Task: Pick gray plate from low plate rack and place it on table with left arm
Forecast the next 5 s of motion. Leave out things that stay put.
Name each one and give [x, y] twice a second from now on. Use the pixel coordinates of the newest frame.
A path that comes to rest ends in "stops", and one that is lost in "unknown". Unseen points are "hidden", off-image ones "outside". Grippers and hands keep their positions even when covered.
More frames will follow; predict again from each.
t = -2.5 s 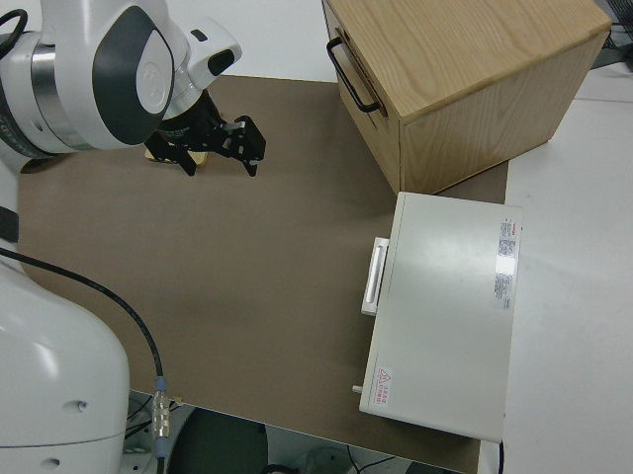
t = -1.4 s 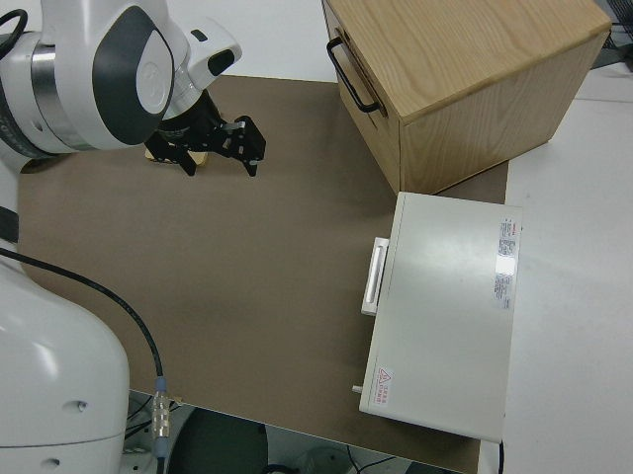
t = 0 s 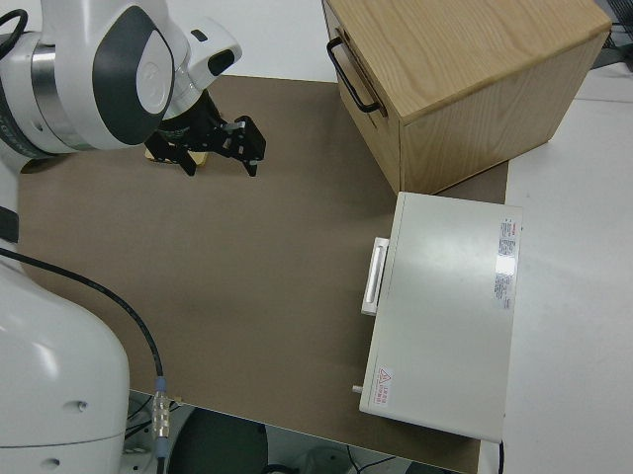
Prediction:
gray plate: hidden hidden [3, 247] [10, 251] [16, 254] [22, 257] [27, 258] stops

